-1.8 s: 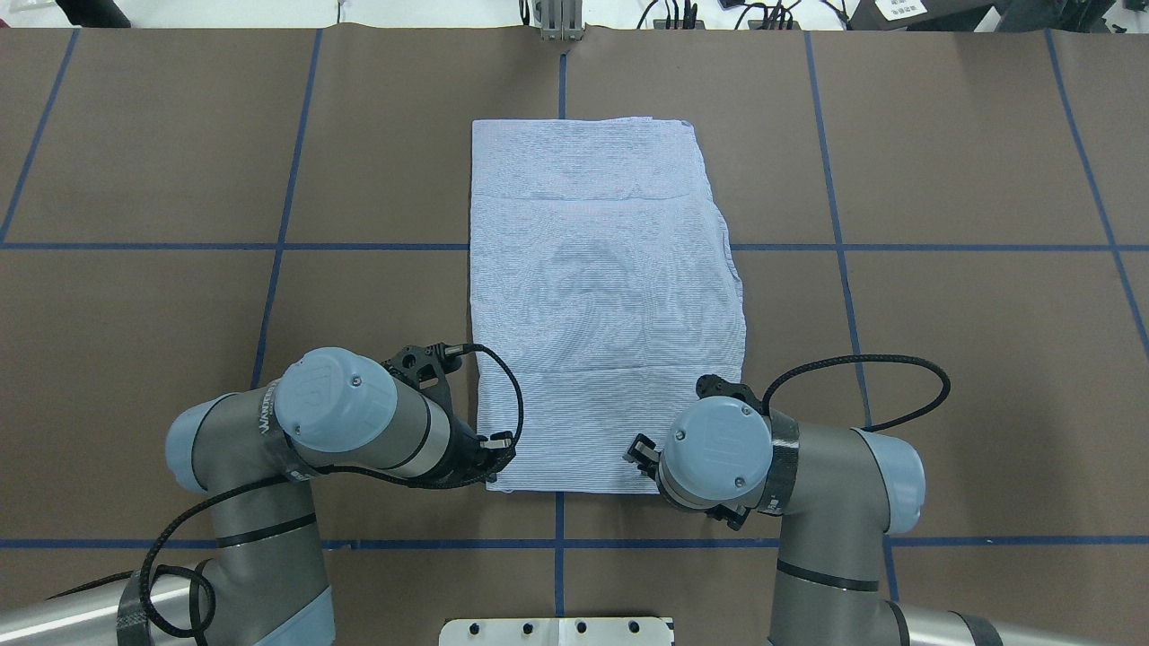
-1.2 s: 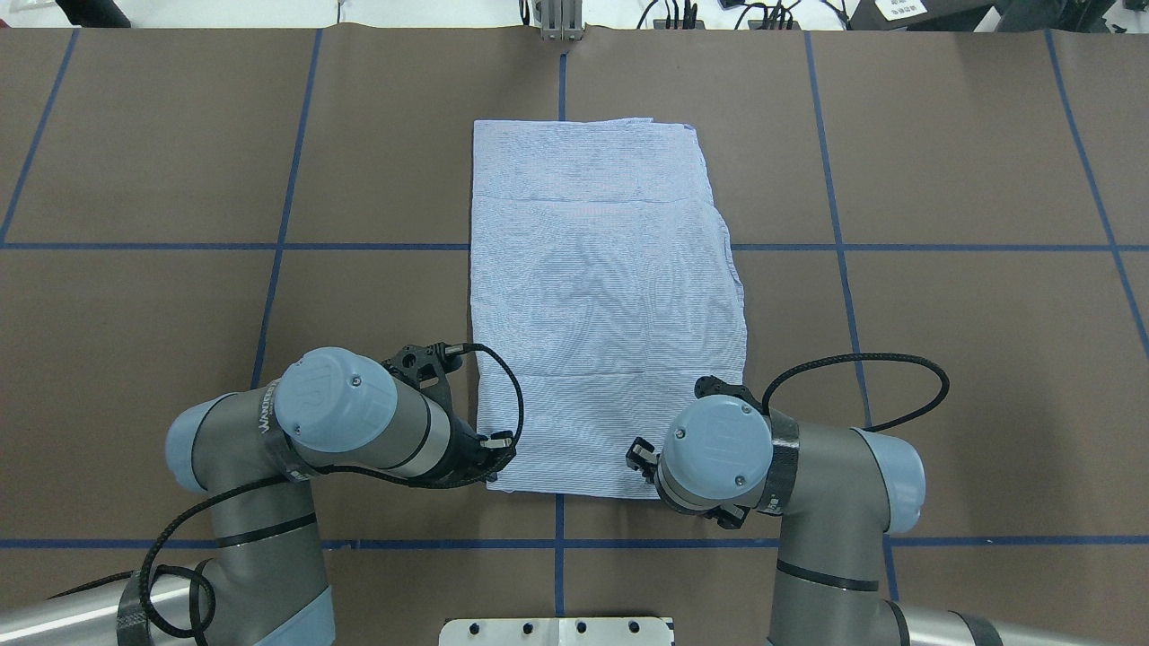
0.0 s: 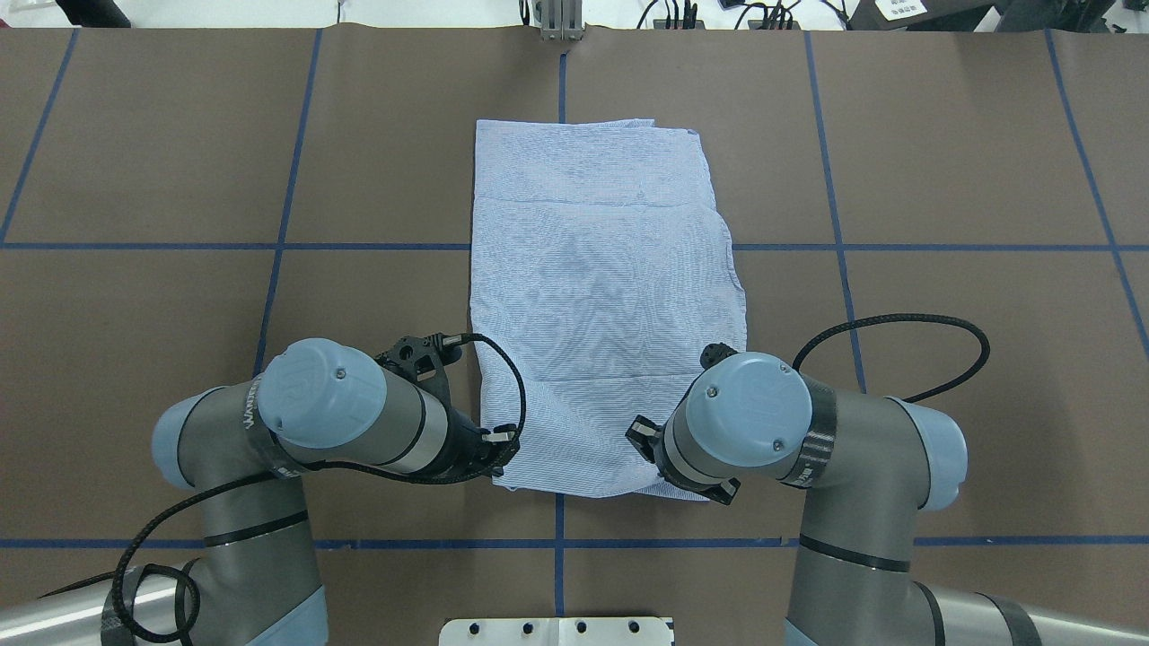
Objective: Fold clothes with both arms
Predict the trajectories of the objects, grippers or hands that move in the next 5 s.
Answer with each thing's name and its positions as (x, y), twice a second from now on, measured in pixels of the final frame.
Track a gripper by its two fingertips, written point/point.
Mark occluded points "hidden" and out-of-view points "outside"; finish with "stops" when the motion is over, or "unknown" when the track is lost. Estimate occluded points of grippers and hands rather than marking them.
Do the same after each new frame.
light blue striped shirt: (603, 312) (592, 342) (581, 373) (573, 428) (566, 450) (560, 441) (561, 417) (561, 395) (557, 379) (550, 360) (546, 345)
robot's left gripper: (498, 468)/(498, 468) (503, 485)/(505, 485) (502, 545)/(503, 545) (456, 581)/(457, 580) (447, 609)/(449, 609) (433, 563)/(434, 562) (432, 480)/(433, 480) (420, 387)/(422, 387) (429, 326)/(430, 325) (432, 288)/(433, 288) (446, 270)/(447, 270)
robot's right gripper: (667, 471)/(667, 472) (666, 470)/(667, 471) (673, 532)/(674, 533) (692, 578)/(693, 578) (704, 589)/(705, 590) (677, 518)/(678, 519) (669, 442)/(670, 442) (662, 388)/(663, 388) (648, 341)/(649, 342) (638, 307)/(639, 308) (629, 286)/(630, 287)

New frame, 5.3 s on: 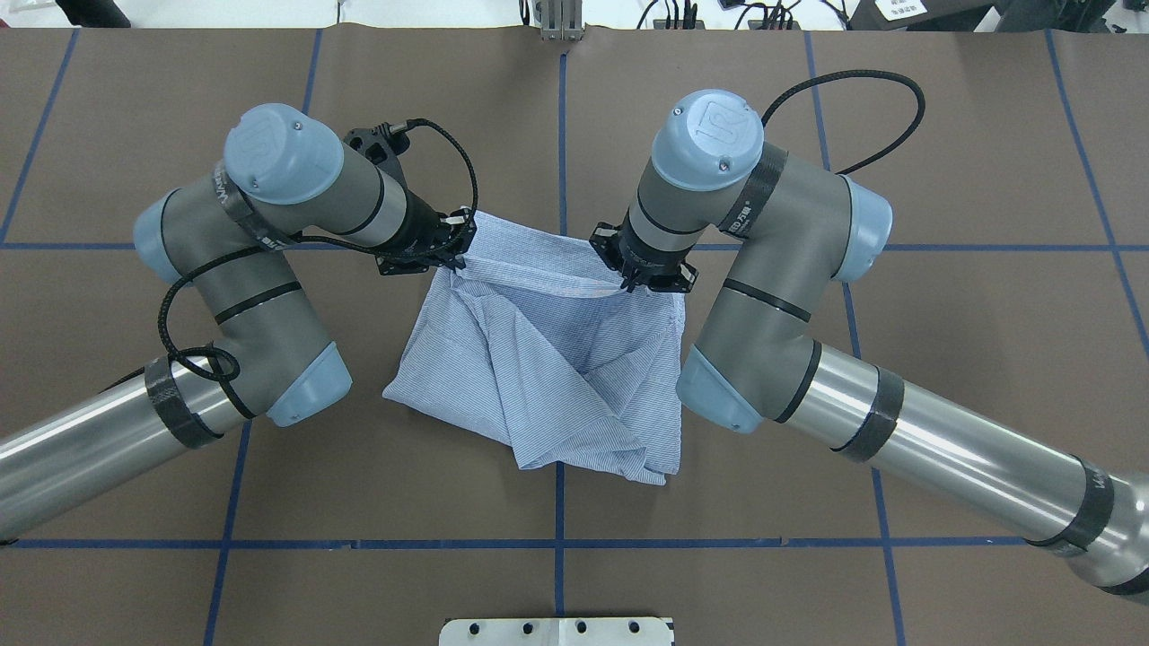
robot's left gripper: (459, 263)/(459, 263) (457, 251)/(458, 251) (468, 239)/(469, 238) (451, 224)/(491, 199) (456, 255)/(502, 227) (493, 338)/(500, 335) (484, 390)/(501, 383) (488, 434)/(526, 420) (501, 458)/(532, 448) stops
robot's right gripper: (628, 284)/(629, 285) (629, 277)/(630, 277) (632, 271)/(634, 272) (631, 234)/(670, 257) (616, 219)/(674, 253) (610, 218)/(669, 253) (607, 217)/(667, 252) (607, 217)/(667, 252) (611, 215)/(670, 250) (627, 214)/(688, 249) (659, 215)/(722, 244)

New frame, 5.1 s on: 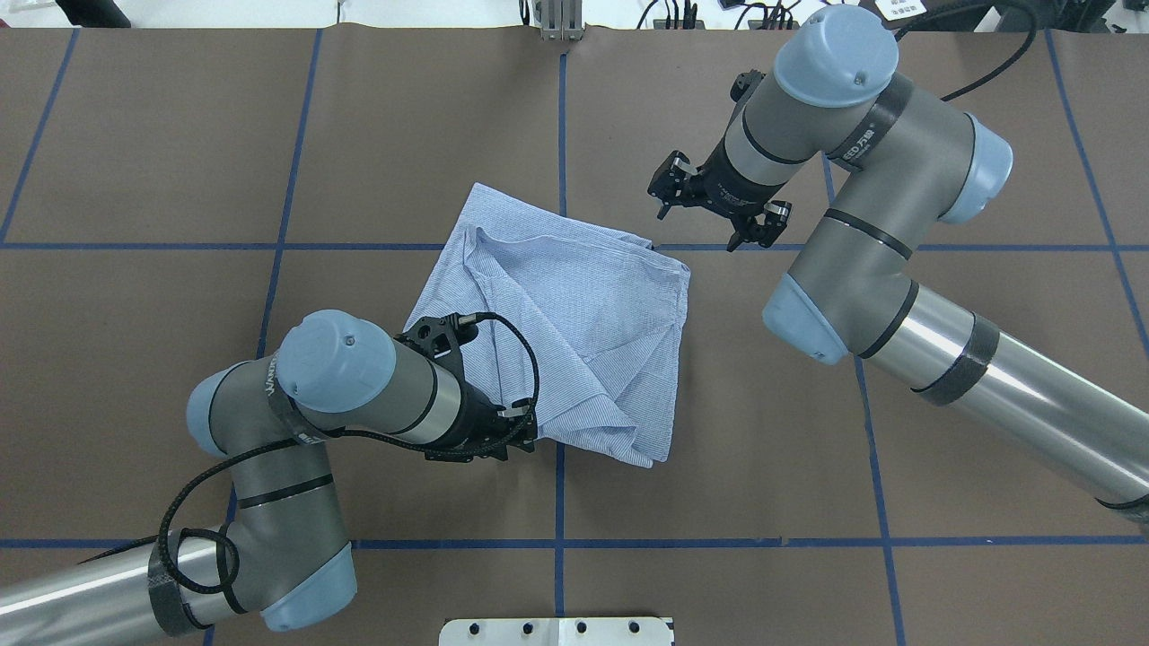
light blue striped shirt: (548, 327) (548, 327) (548, 327) (548, 327) (548, 325) (549, 325) (550, 321) (551, 317) (552, 312) (557, 303) (557, 303)
robot's left gripper: (507, 452)/(532, 444) (508, 443)/(531, 435) (510, 444)/(533, 436) (524, 441)/(525, 441) (530, 415)/(530, 415) (565, 369)/(565, 369) (621, 318)/(622, 318) (657, 289)/(657, 288) (665, 272)/(665, 272) (662, 248)/(664, 248) (628, 231)/(675, 203)
robot's right gripper: (663, 215)/(727, 244) (676, 214)/(740, 242) (680, 214)/(743, 242) (683, 213)/(746, 241) (714, 208)/(778, 234) (762, 224)/(828, 244) (806, 237)/(874, 251) (816, 231)/(883, 244) (820, 228)/(888, 241) stops

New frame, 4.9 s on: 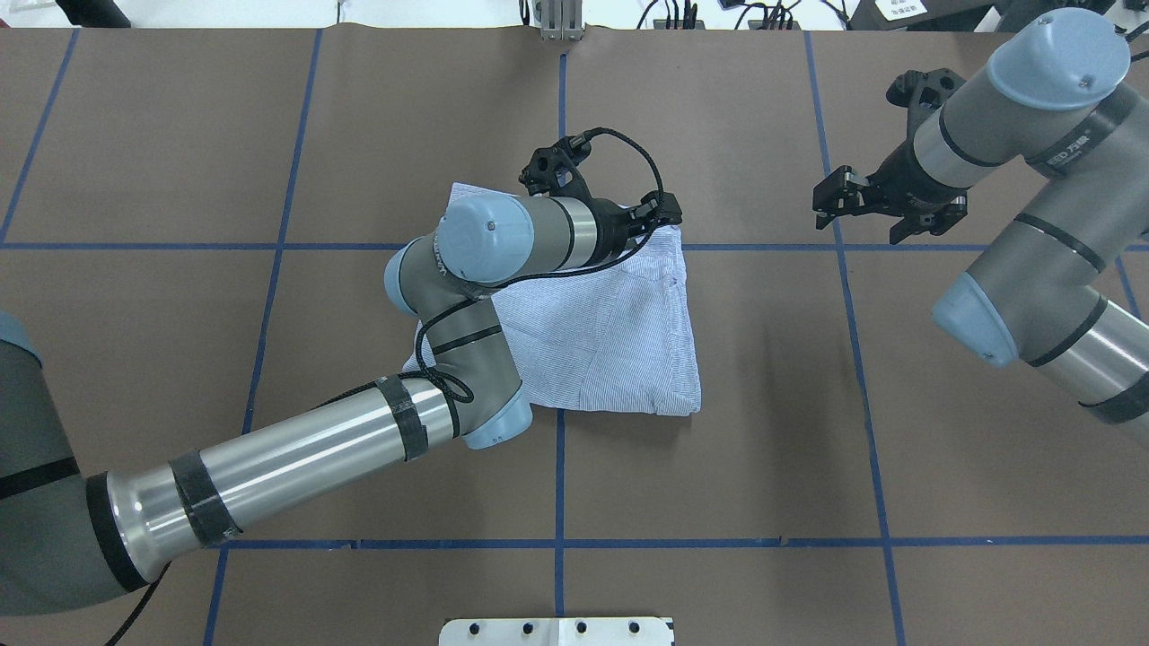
robot's left gripper: (639, 238)/(675, 217) (595, 202)/(645, 169) (465, 164)/(516, 133) (270, 110)/(338, 104) (31, 98)/(112, 112) outside outside outside outside outside outside
robot's right gripper: (821, 223)/(888, 237) (824, 219)/(891, 232) (911, 226)/(982, 231) (998, 232)/(1071, 227) (1075, 241)/(1145, 232) outside outside outside outside outside outside

